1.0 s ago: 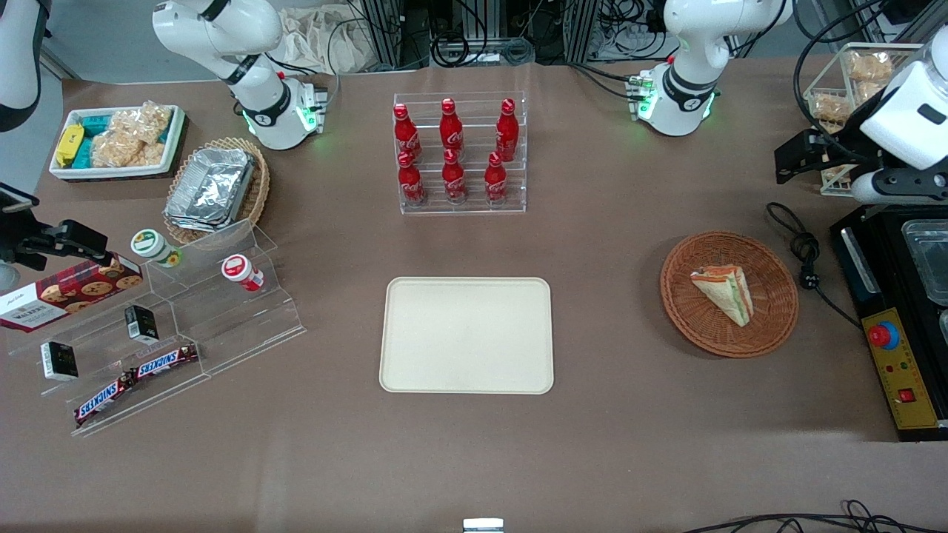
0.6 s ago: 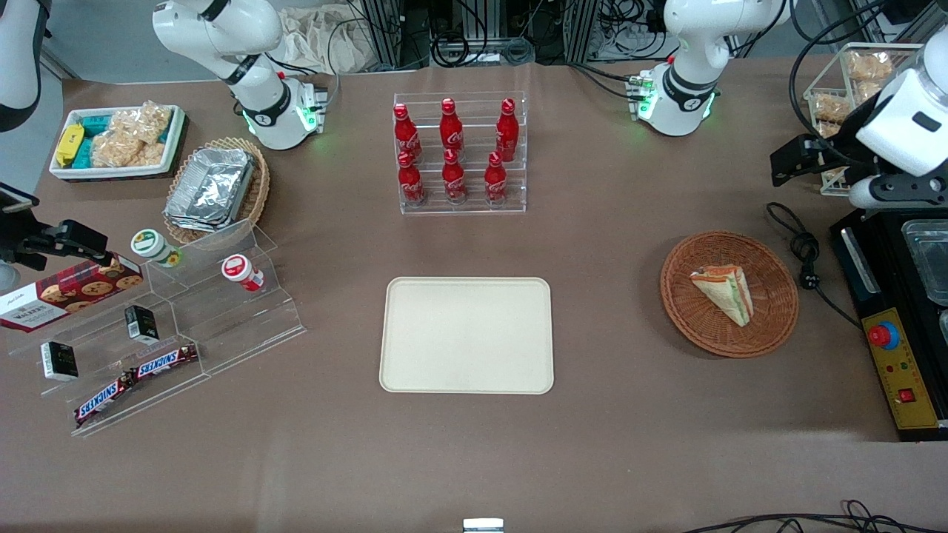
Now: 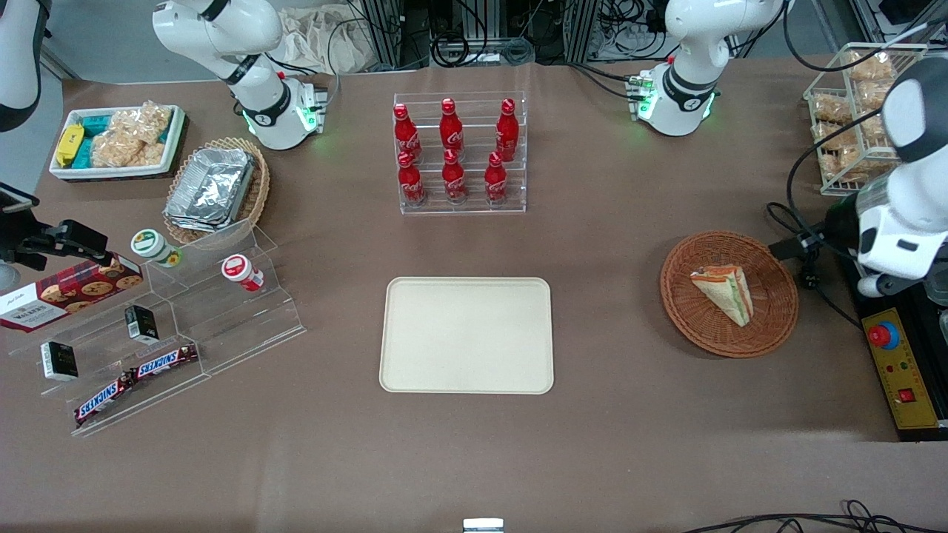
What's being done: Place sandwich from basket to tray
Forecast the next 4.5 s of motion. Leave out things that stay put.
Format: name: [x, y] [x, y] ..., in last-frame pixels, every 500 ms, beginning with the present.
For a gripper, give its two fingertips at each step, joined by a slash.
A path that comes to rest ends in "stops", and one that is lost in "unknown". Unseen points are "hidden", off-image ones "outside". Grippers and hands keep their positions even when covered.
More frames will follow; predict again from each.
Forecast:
triangular sandwich: [726, 292] [726, 292] [726, 292] [726, 292] [733, 287] [672, 286] [573, 292] [537, 311] [530, 318] [530, 318]
gripper: [777, 258]/[820, 237] [733, 288]/[764, 264] [728, 302]/[755, 277] [720, 304]/[740, 287] [737, 294]/[748, 286] [663, 278]/[672, 275] [562, 284]/[571, 284] [526, 310]/[538, 312] [518, 325]/[557, 327] [592, 310]/[641, 304]

